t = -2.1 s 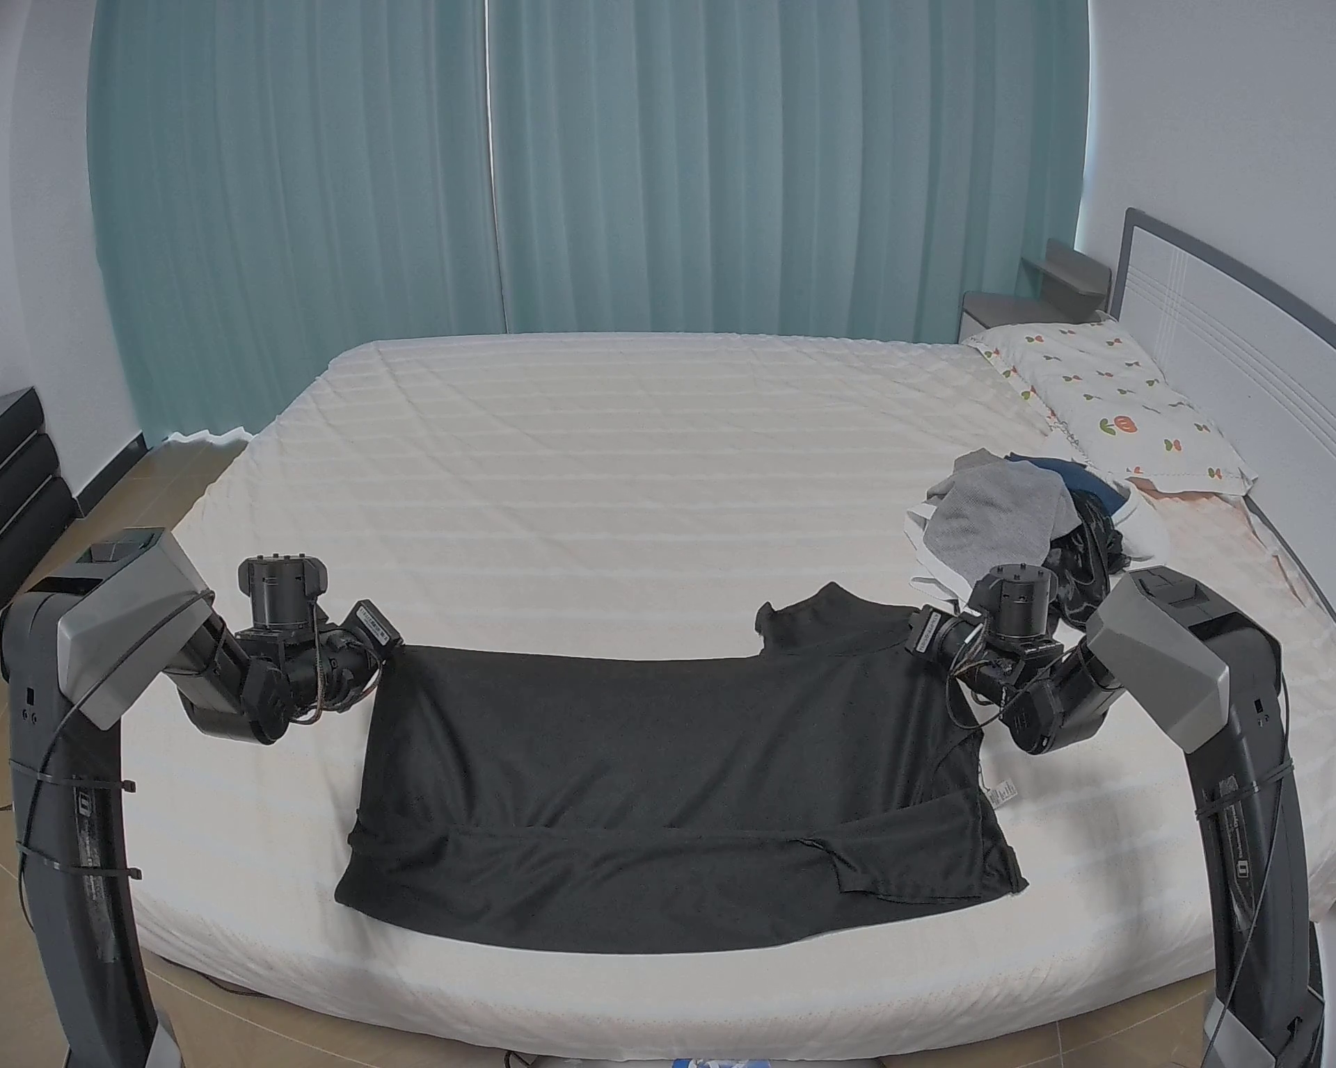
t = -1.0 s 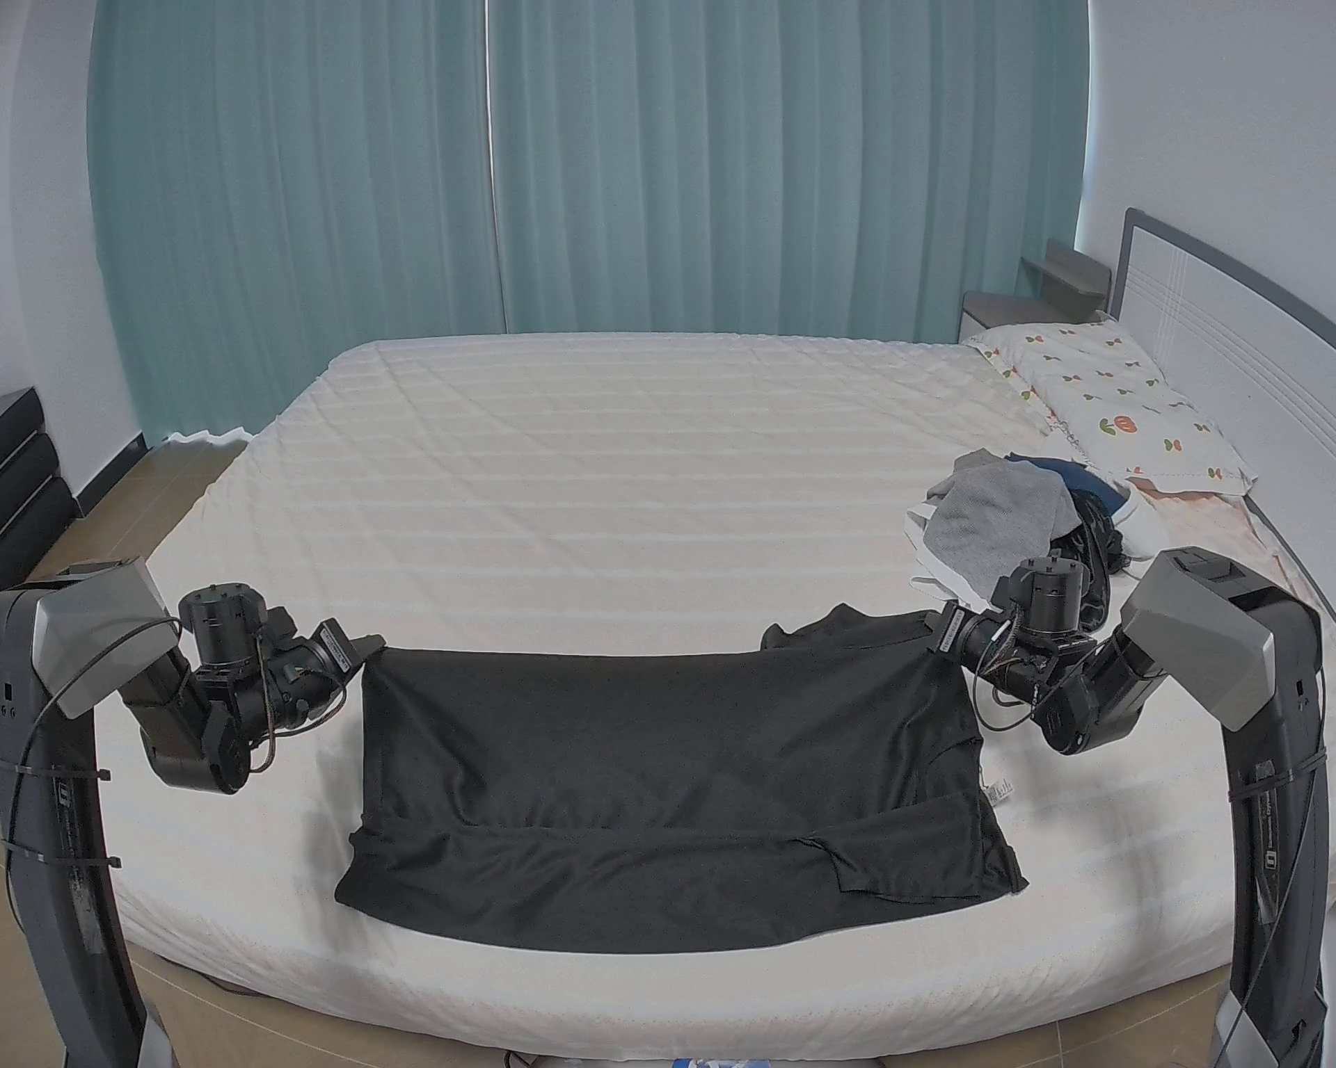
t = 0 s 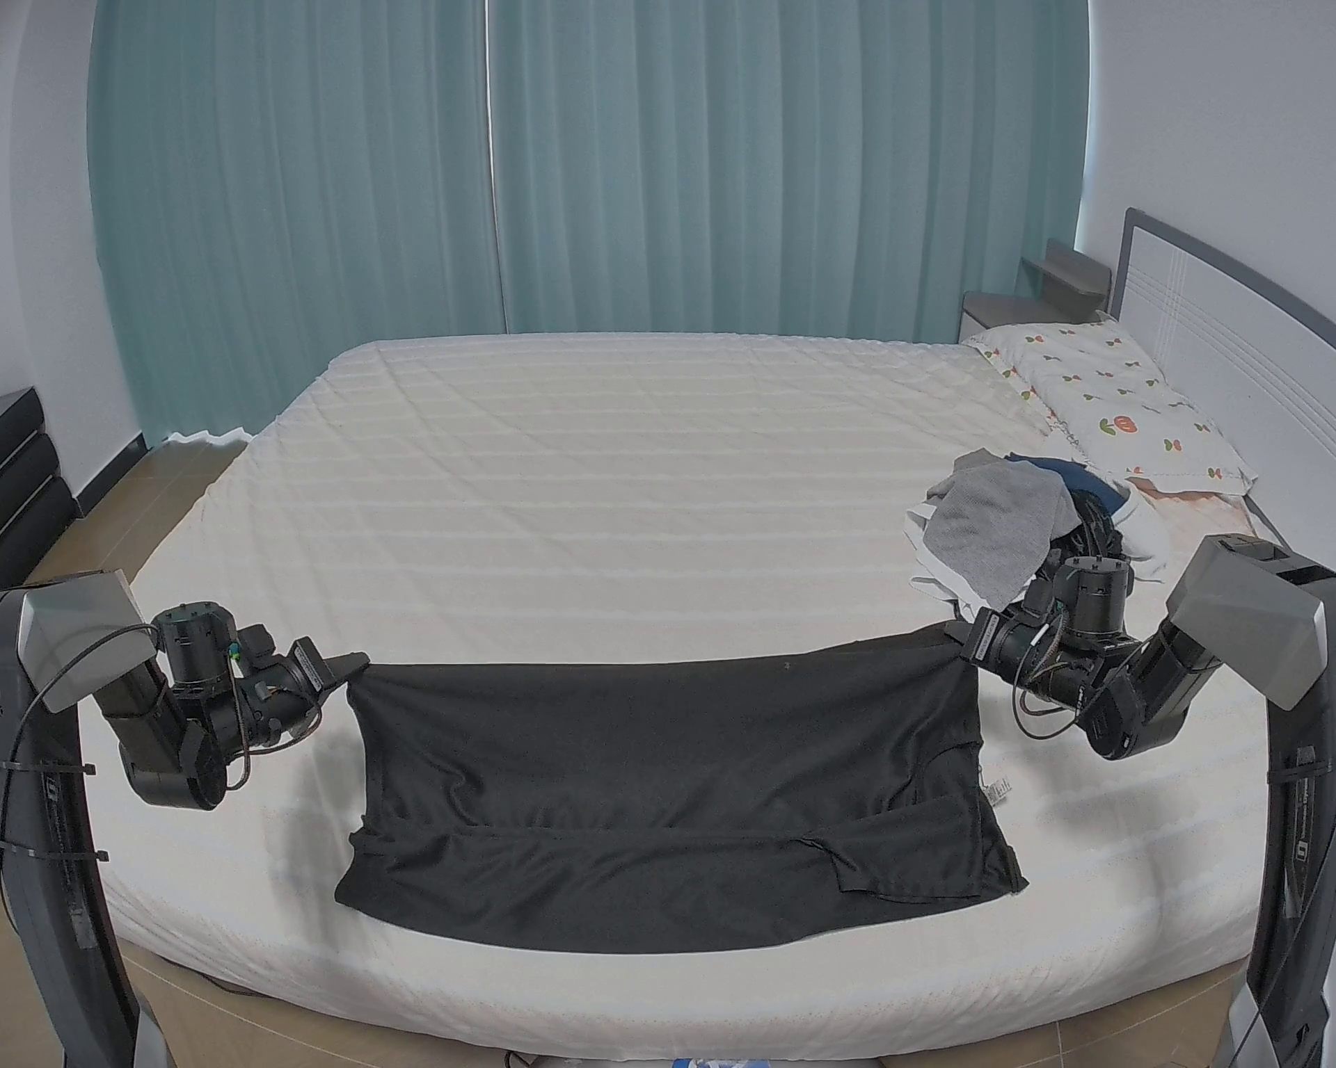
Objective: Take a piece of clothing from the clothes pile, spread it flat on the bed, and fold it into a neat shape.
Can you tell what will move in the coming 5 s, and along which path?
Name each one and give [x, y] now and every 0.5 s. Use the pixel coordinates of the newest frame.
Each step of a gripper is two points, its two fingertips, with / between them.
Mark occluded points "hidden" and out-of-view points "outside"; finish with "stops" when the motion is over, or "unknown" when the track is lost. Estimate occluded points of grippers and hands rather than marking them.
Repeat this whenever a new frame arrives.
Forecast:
black T-shirt: [683, 791] [682, 807] [688, 832] stops
robot's left gripper: [363, 661]/[365, 658] [353, 670]/[355, 667] [359, 716]/[362, 715] [375, 765]/[379, 765] [363, 773]/[400, 778] [354, 761]/[388, 739] [366, 730]/[417, 696] [409, 739]/[486, 711] [407, 782]/[499, 769] [402, 769]/[496, 758] [391, 787]/[483, 780]
robot's right gripper: [957, 622]/[961, 624] [963, 666]/[966, 667] [966, 728]/[969, 729] [958, 782]/[961, 783] [940, 779]/[981, 787] [945, 747]/[1000, 767] [952, 745]/[1005, 769] [949, 752]/[1002, 776] stops

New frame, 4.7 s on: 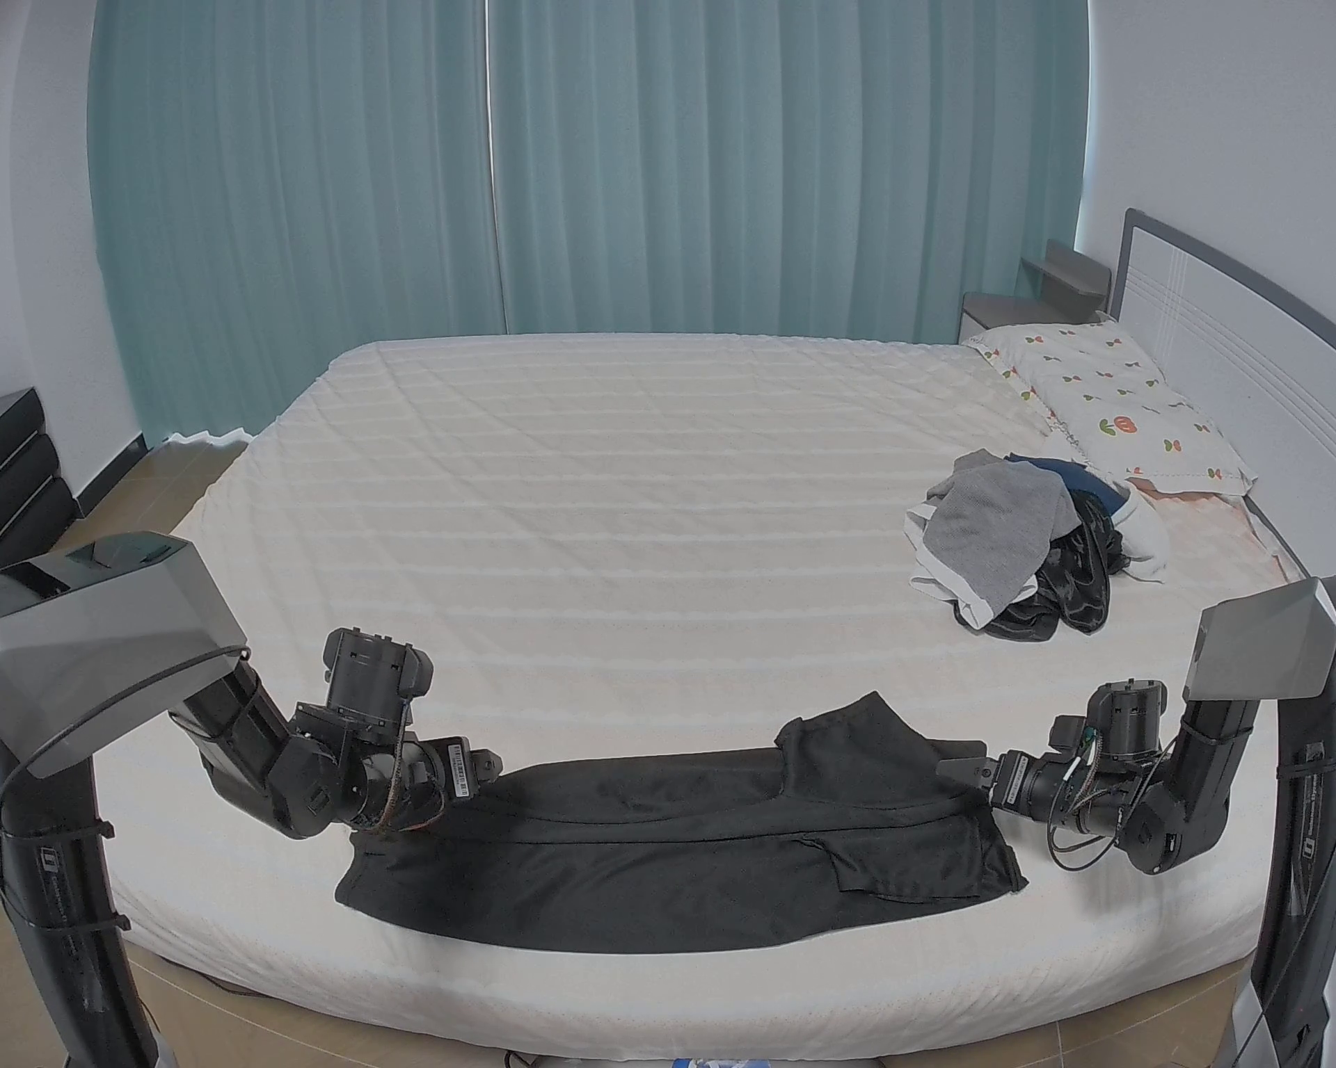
robot's left gripper: [401, 773]/[494, 762] [370, 795]/[465, 799] [352, 824]/[448, 842] [331, 801]/[429, 817] [343, 764]/[429, 753] [361, 785]/[433, 756] [385, 779]/[405, 771] [383, 746]/[387, 744] stops
robot's right gripper: [943, 760]/[998, 782] [944, 760]/[998, 782] [943, 761]/[998, 783] [943, 761]/[998, 783] [943, 762]/[997, 784] [939, 765]/[994, 787] [935, 769]/[991, 790] [929, 748]/[980, 779] [930, 727]/[979, 761] [950, 741]/[957, 746] [968, 724]/[971, 727]

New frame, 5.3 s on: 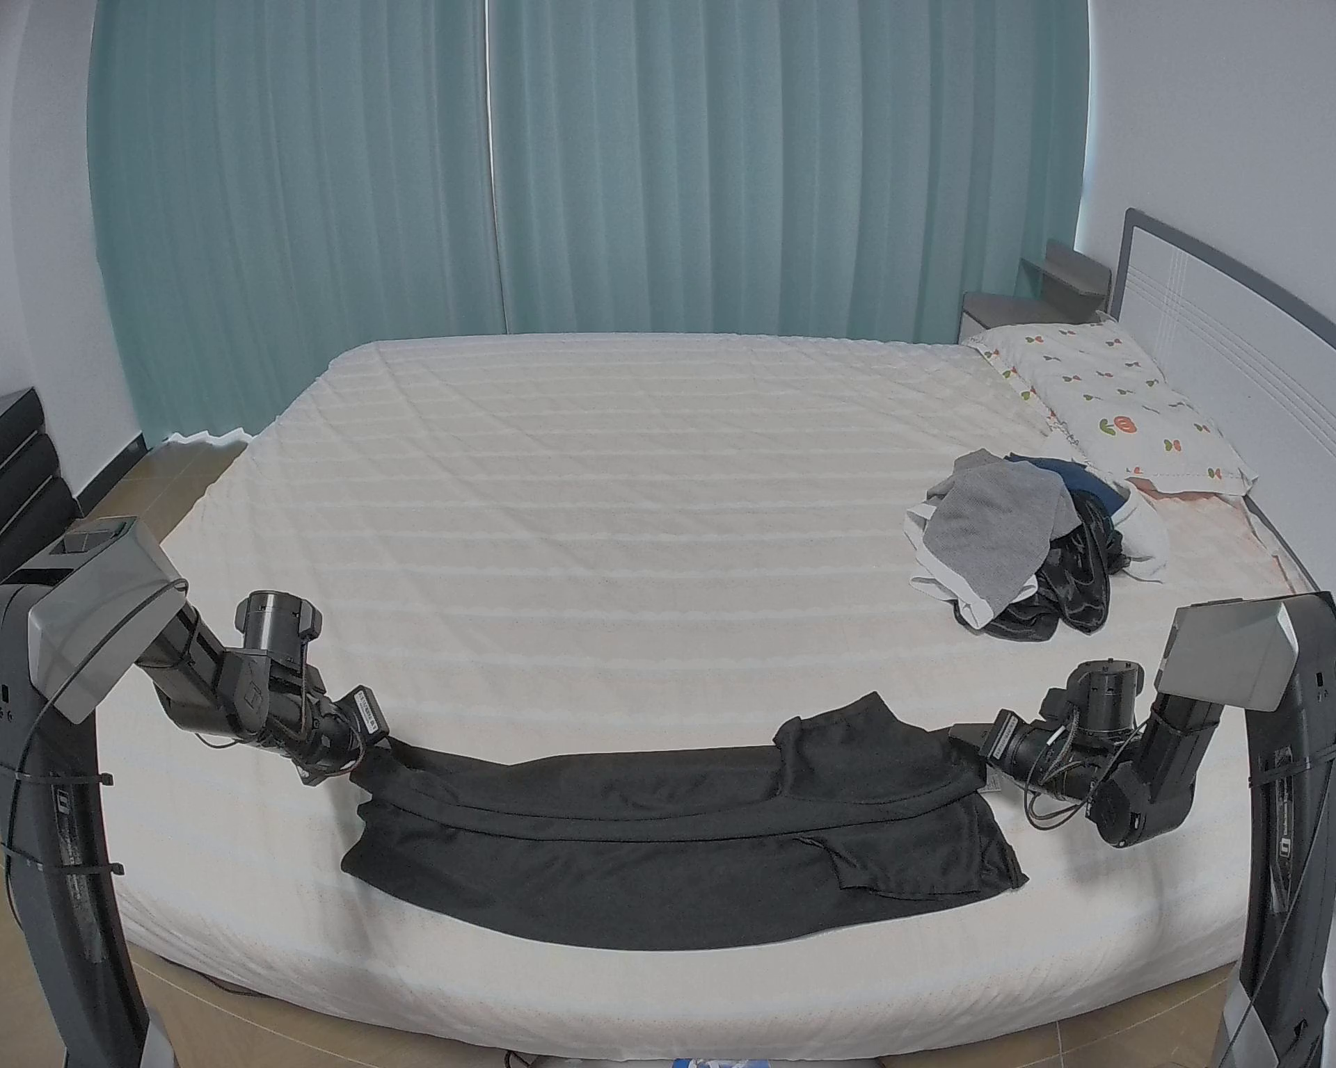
black T-shirt: [693, 832] [693, 832] [693, 832] [693, 832] [692, 834] [691, 836] [691, 836] [691, 836] [687, 791] [685, 775] [684, 772]
robot's left gripper: [383, 750]/[387, 747] [352, 767]/[417, 726] [346, 756]/[409, 710] [347, 758]/[410, 713] [347, 760]/[410, 715] [344, 759]/[407, 714] [323, 727]/[389, 679] [325, 795]/[390, 741] [337, 848]/[400, 793] [344, 833]/[411, 786] [375, 828]/[419, 795]
robot's right gripper: [955, 721]/[982, 741] [941, 676]/[992, 709] [898, 703]/[952, 727] [921, 739]/[924, 740] [936, 749]/[939, 749] [945, 772]/[949, 773] [927, 722]/[982, 739] [933, 691]/[988, 717] [932, 745]/[980, 796] [928, 783]/[975, 835] [924, 798]/[972, 849]

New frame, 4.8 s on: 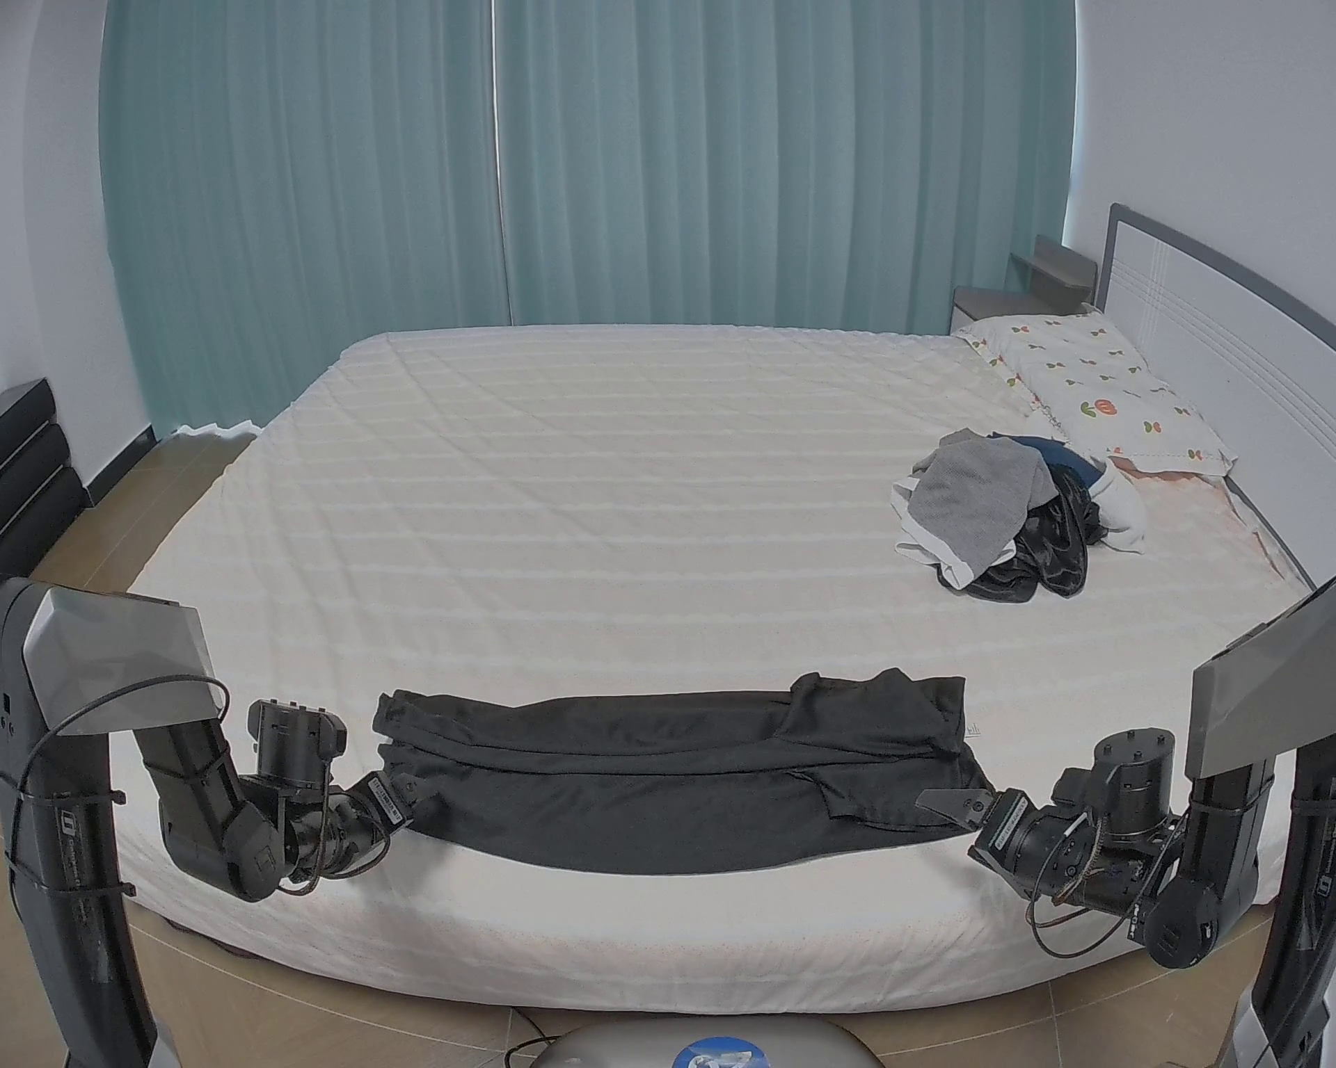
black T-shirt: [685, 772] [683, 773] [679, 775] [672, 778] [672, 778] [671, 778] [667, 783] [663, 791] stops
robot's left gripper: [365, 836]/[430, 788] [384, 818]/[388, 815] [361, 841]/[365, 839] [353, 847]/[357, 844] [351, 841]/[355, 839] [351, 839]/[355, 837] [339, 837]/[343, 835] [318, 845]/[344, 833] [270, 796]/[335, 750] [309, 766]/[369, 705] [342, 761]/[400, 703]
robot's right gripper: [927, 791]/[974, 843] [920, 810]/[970, 859] [919, 829]/[972, 875] [921, 829]/[977, 875] [913, 797]/[969, 846] [930, 784]/[957, 808] [960, 809]/[964, 812] [948, 833]/[961, 841] [945, 788]/[1009, 832] stops

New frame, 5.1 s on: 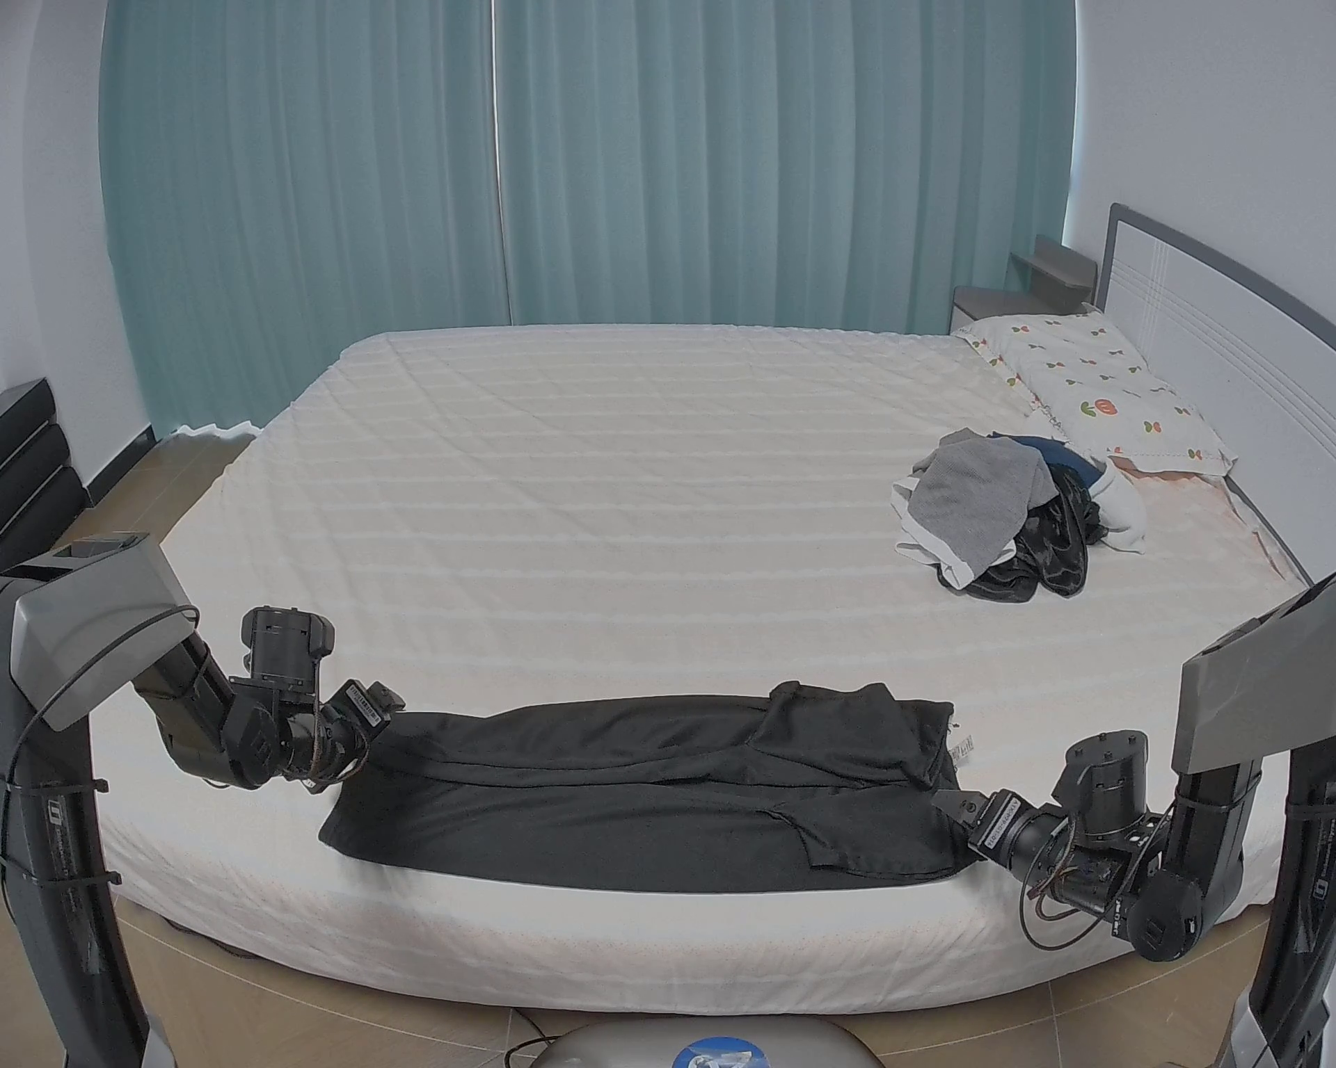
robot's left gripper: [344, 762]/[400, 706] [356, 735]/[359, 732] [349, 702]/[352, 699] [347, 703]/[350, 699] [345, 702]/[348, 698] [344, 702]/[347, 698] [344, 683]/[347, 679] [337, 658]/[340, 654] [352, 743]/[356, 741] [356, 774]/[362, 771] [298, 775]/[365, 735]
robot's right gripper: [943, 791]/[1005, 835] [945, 779]/[1007, 824] [918, 731]/[981, 780] [854, 728]/[922, 782] [841, 732]/[910, 785] [863, 728]/[912, 770] [899, 703]/[903, 706] [927, 679]/[930, 682] [924, 743]/[927, 745] [920, 767]/[926, 770] [909, 720]/[974, 766]

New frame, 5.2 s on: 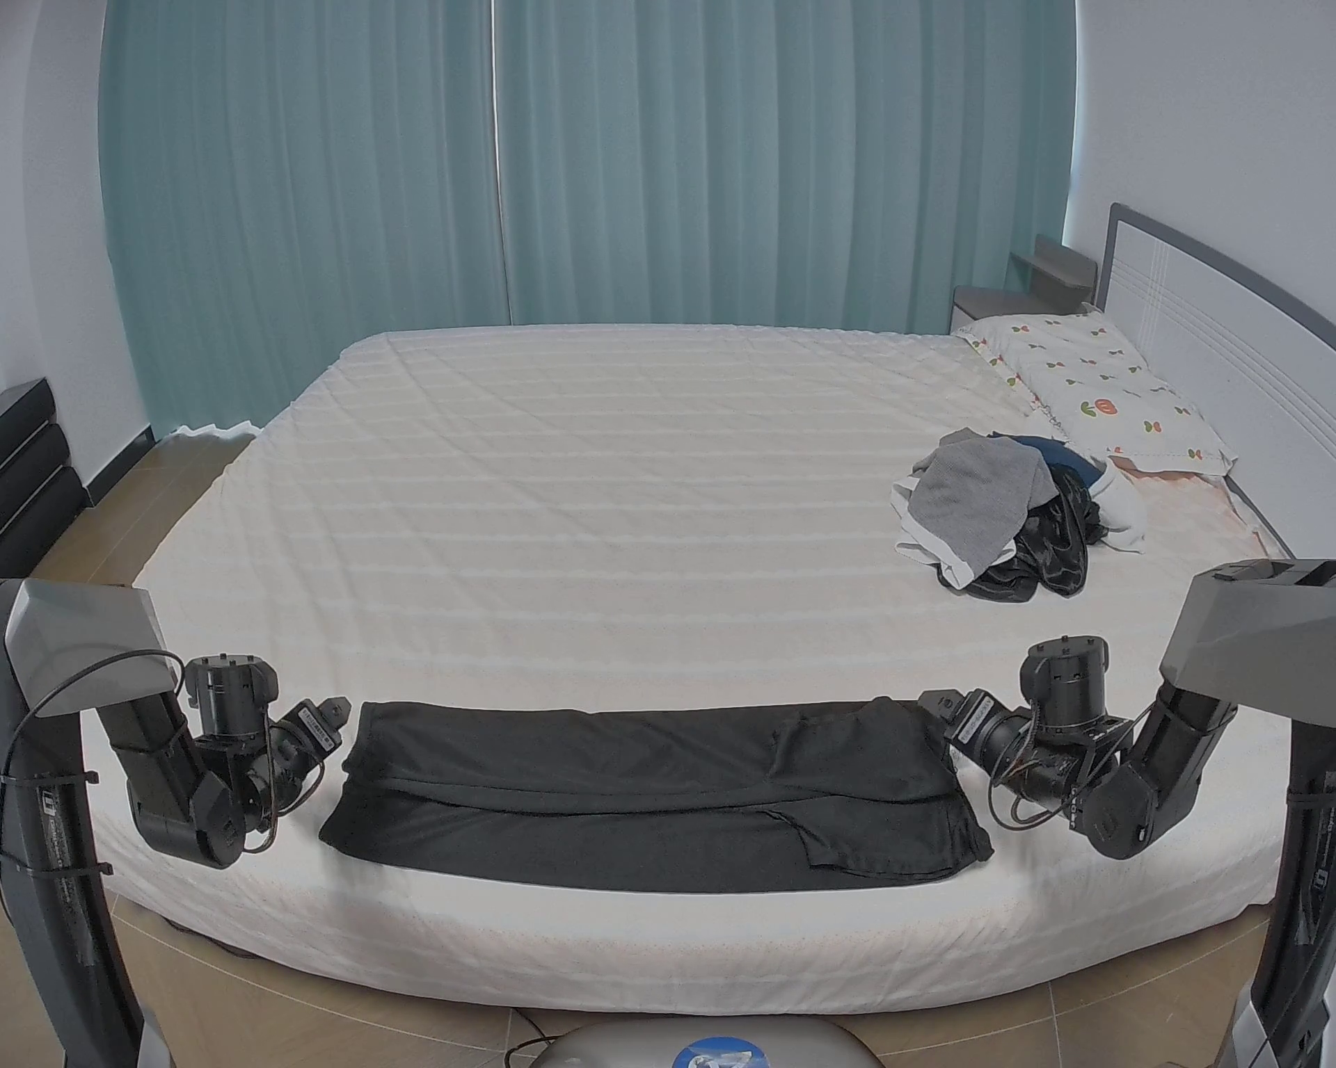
black T-shirt: [658, 797] [658, 797] [658, 797] [658, 797] [658, 797] [658, 797] [658, 796] [667, 794] [693, 796] [708, 799] [708, 799]
robot's left gripper: [288, 754]/[347, 703] [321, 734]/[378, 680] [345, 734]/[402, 684] [360, 708]/[363, 705] [360, 707]/[363, 704] [331, 720]/[382, 669] [320, 710]/[375, 656] [316, 712]/[372, 659] [325, 727]/[382, 675] [360, 743]/[427, 716] [401, 776]/[471, 762]
robot's right gripper: [930, 688]/[990, 740] [928, 693]/[979, 751] [915, 716]/[968, 771] [918, 712]/[970, 768] [919, 712]/[971, 768] [920, 712]/[972, 769] [920, 713]/[972, 769] [927, 696]/[979, 754] [941, 677]/[991, 736] [936, 681]/[987, 740] [923, 695]/[976, 752]

